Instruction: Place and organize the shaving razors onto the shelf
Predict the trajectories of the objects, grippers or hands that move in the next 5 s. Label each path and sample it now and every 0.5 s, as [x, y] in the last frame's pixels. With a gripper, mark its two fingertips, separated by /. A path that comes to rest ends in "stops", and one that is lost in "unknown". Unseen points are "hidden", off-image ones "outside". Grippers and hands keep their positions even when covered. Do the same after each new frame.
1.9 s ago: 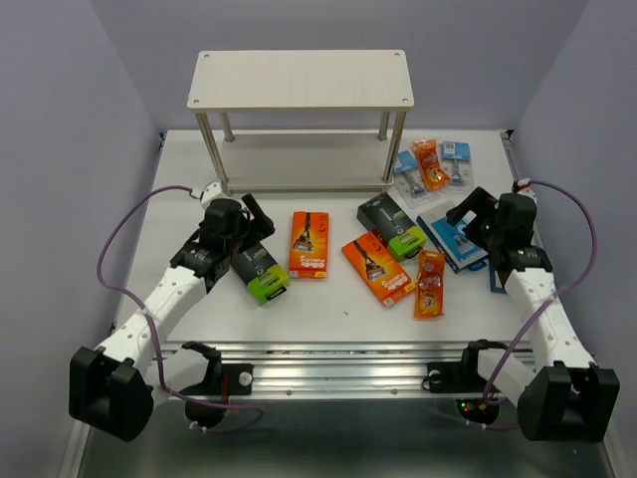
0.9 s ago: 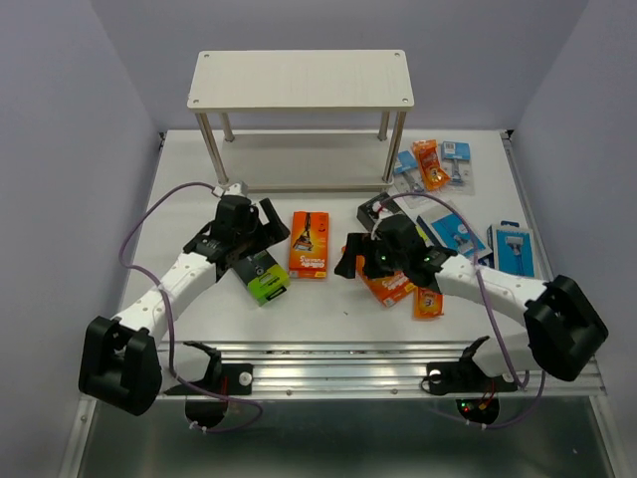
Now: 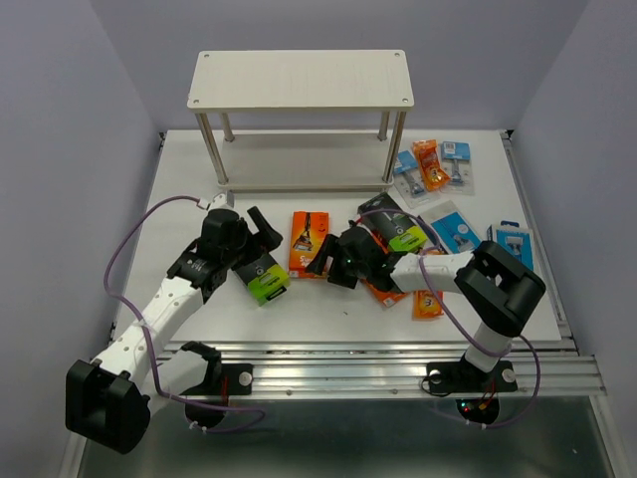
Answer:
orange razor box: [309, 245] [308, 244] [306, 241] [306, 238] [300, 236] [294, 235] [288, 234] [283, 230] [282, 210] [278, 189] [278, 169]
robot's left gripper: [254, 250]/[280, 236] [253, 254]/[280, 240] [257, 257]/[283, 243] [264, 259]/[288, 244] [271, 259]/[290, 239] [274, 260]/[288, 235] [274, 255]/[283, 235] [276, 242]/[279, 233] [275, 232]/[278, 224] [273, 207]/[276, 200] [274, 185]/[277, 179]
robot's right gripper: [307, 268]/[328, 277] [311, 271]/[320, 277] [315, 269]/[315, 269] [313, 262]/[313, 262] [302, 241]/[302, 241] [296, 247]/[296, 247] [290, 250]/[290, 250] [287, 251]/[287, 251] [301, 240]/[314, 251] [327, 238]/[344, 244] [334, 234]/[352, 239]

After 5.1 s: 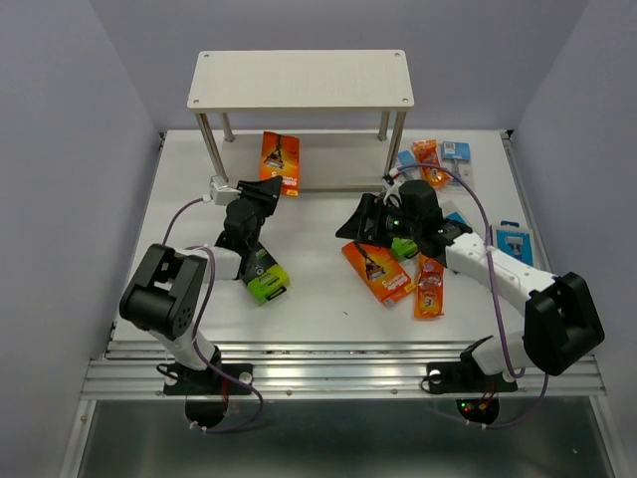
orange razor box: [280, 163] [276, 151] [275, 158] [274, 159] [272, 163] [270, 166] [269, 166] [266, 163] stops
robot's left gripper: [276, 181]/[278, 175] [273, 169]/[275, 163] [273, 175]/[276, 168] [272, 174]/[274, 167] [271, 182]/[273, 171] [268, 193]/[272, 177] [266, 189]/[268, 179] [261, 186]/[262, 177] [257, 184]/[258, 176] [255, 195]/[258, 178] [257, 195]/[261, 175]
robot's right gripper: [336, 234]/[354, 240] [340, 233]/[359, 239] [344, 231]/[365, 237] [346, 226]/[368, 232] stops

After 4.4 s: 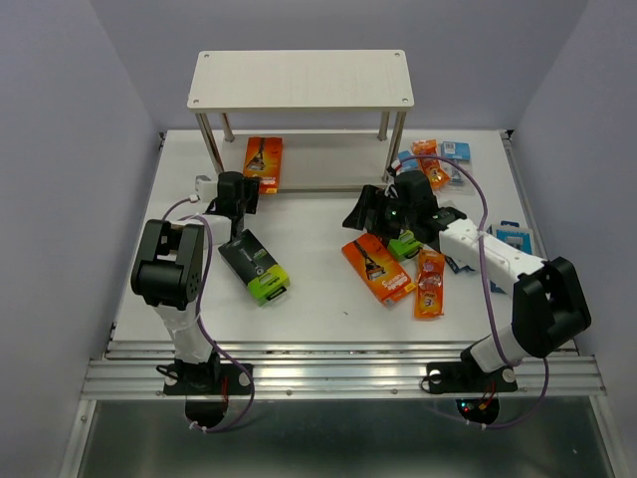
orange razor box: [378, 269] [378, 269] [378, 269] [378, 269] [378, 269] [378, 269] [378, 269] [378, 270] [376, 270] [371, 271] [368, 248]
robot's left gripper: [255, 194]/[258, 178] [256, 196]/[259, 176] [263, 200]/[272, 173] [289, 240]/[309, 220] [319, 270]/[343, 256] [320, 269]/[345, 255] [321, 270]/[345, 256] [320, 271]/[345, 257] [320, 272]/[344, 257] [321, 272]/[345, 257] [329, 274]/[351, 257]
robot's right gripper: [343, 224]/[366, 230] [343, 224]/[366, 230] [349, 230]/[376, 232] [378, 259]/[409, 264] [389, 287]/[417, 300] [385, 285]/[408, 301] [398, 286]/[410, 298] [408, 289]/[413, 295] [406, 287]/[411, 293] [404, 284]/[404, 284] [399, 254]/[399, 254]

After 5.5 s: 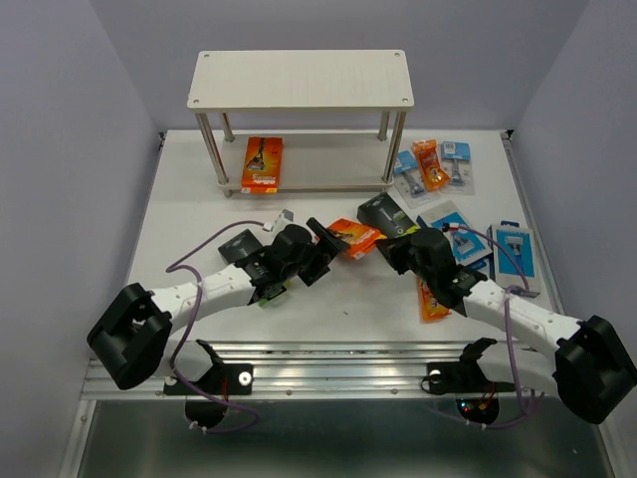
orange razor box: [353, 239] [336, 244] [326, 250] [323, 252] [326, 244] [330, 232] [308, 209] [287, 188] [282, 175] [277, 162] [272, 157]
robot's left gripper: [329, 266]/[348, 245] [322, 267]/[338, 243] [325, 272]/[338, 247] [323, 273]/[332, 253] [325, 268]/[330, 258] [323, 250]/[328, 243] [298, 227]/[304, 222] [273, 204]/[277, 199] [266, 183]/[271, 180] [264, 171]/[269, 167] [262, 170]/[268, 167]
robot's right gripper: [377, 241]/[377, 241] [354, 245]/[354, 245] [346, 251]/[346, 251] [344, 261]/[344, 261] [349, 269]/[350, 270] [337, 262]/[359, 278] [347, 251]/[371, 261] [347, 240]/[374, 250] [349, 238]/[376, 248] [356, 232]/[383, 243] [359, 230]/[386, 242]

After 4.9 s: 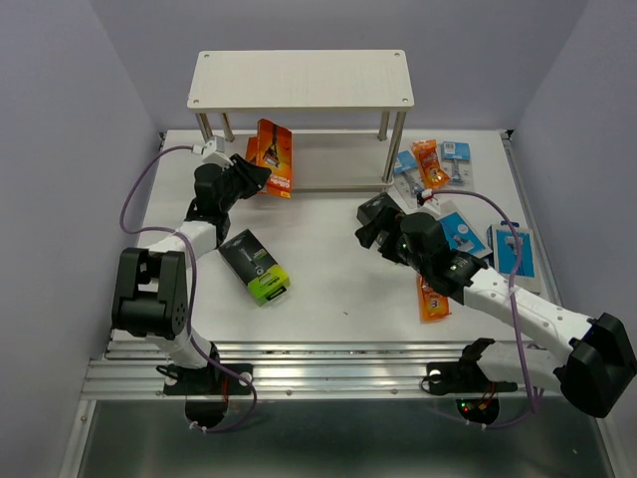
orange razor box: [274, 158] [269, 153] [267, 154] [267, 155] [267, 154] [266, 154] [264, 155] [262, 159] stops
robot's left gripper: [263, 172]/[269, 169] [259, 165]/[266, 162] [257, 168]/[264, 165] [257, 166]/[264, 163] [257, 165]/[264, 162] [257, 166]/[263, 163] [255, 166]/[262, 162] [248, 174]/[265, 162] [242, 180]/[264, 164] [239, 188]/[262, 172] [257, 216]/[272, 198]

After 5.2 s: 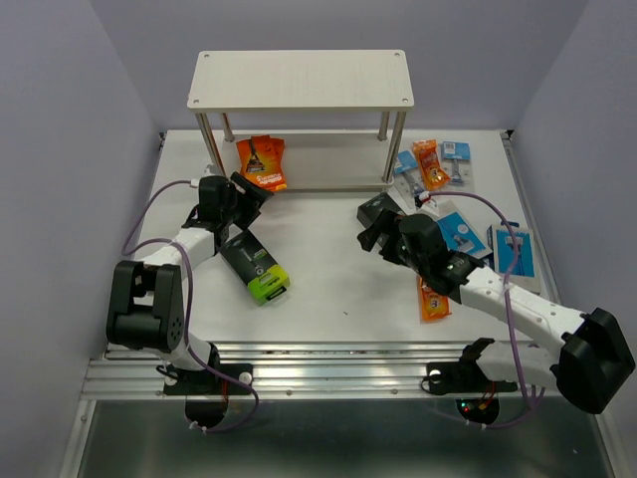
robot's left gripper: [259, 210]/[272, 193] [260, 206]/[266, 195] [258, 203]/[262, 193] [260, 194]/[261, 191] [258, 187]/[258, 187] [259, 182]/[259, 182] [244, 182]/[244, 182] [244, 187]/[244, 187] [244, 190]/[244, 190] [245, 193]/[245, 192] [246, 201]/[248, 191]
robot's right gripper: [360, 234]/[388, 245] [358, 231]/[387, 241] [357, 230]/[386, 239] [355, 228]/[384, 237] [353, 227]/[383, 235] [352, 226]/[382, 234] [351, 226]/[381, 234] stops

